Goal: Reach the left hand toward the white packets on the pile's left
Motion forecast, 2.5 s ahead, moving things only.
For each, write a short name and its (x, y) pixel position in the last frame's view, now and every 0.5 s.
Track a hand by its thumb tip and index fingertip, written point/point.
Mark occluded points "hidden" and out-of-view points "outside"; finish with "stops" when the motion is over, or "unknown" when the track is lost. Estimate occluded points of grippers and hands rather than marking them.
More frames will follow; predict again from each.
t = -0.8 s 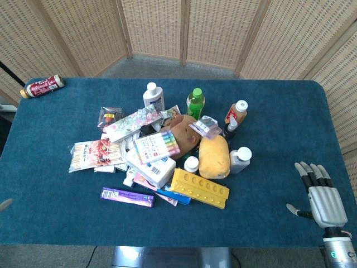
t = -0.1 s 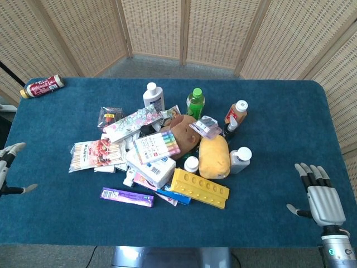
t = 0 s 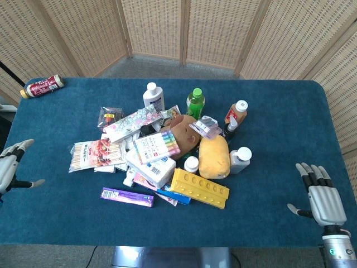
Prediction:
packet of disposable chopsticks: (98, 154) (98, 154) (98, 154) (96, 155) (83, 148) (74, 142)
floral rectangular box: (133, 123) (133, 123) (133, 123) (132, 122) (137, 117) (136, 122)
left robot hand: (45, 180)/(34, 140) (74, 171)/(67, 135) (94, 169)/(89, 135) (94, 165)/(90, 144) (78, 160)/(74, 140) (71, 156)/(67, 133)
right robot hand: (288, 204)/(297, 164) (289, 203)/(299, 163) (291, 203)/(302, 162) stops

